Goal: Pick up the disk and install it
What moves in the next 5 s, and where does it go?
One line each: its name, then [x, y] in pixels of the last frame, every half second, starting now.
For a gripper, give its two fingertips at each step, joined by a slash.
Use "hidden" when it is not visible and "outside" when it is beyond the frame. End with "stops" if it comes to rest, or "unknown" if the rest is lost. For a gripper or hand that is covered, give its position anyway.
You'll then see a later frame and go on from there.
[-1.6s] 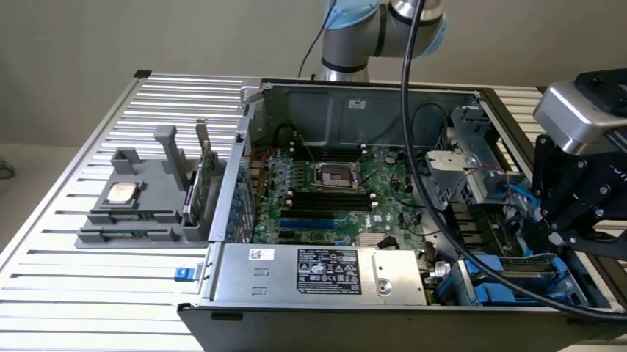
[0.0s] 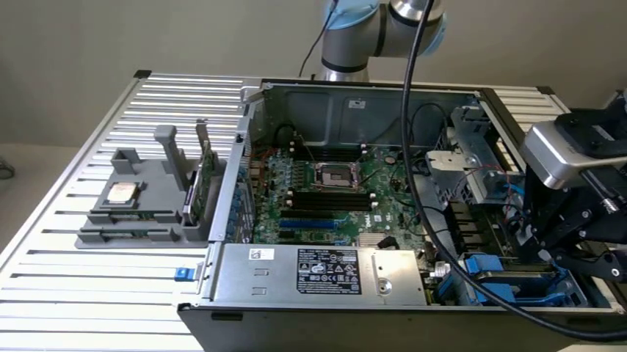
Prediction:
black two-finger gripper: [512, 251]/[517, 260] [509, 256]/[514, 265] [506, 261]/[511, 269] [505, 263]/[510, 272] [505, 263]/[509, 271] [505, 260]/[509, 269] [513, 251]/[518, 260] [521, 242]/[526, 251] [530, 233]/[535, 242] [538, 225]/[543, 233] [541, 219]/[548, 232]

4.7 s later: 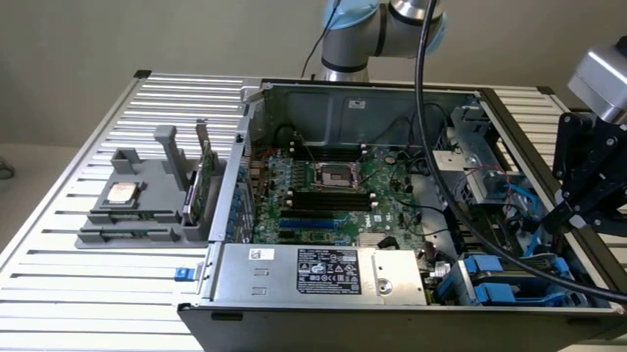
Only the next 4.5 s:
black two-finger gripper: [542, 221]/[547, 230] [540, 218]/[548, 233] [538, 216]/[550, 237] [536, 213]/[551, 241] [534, 210]/[554, 245] [536, 209]/[557, 248] [536, 212]/[558, 250] [538, 215]/[561, 253] [542, 216]/[564, 256] [544, 217]/[566, 257]

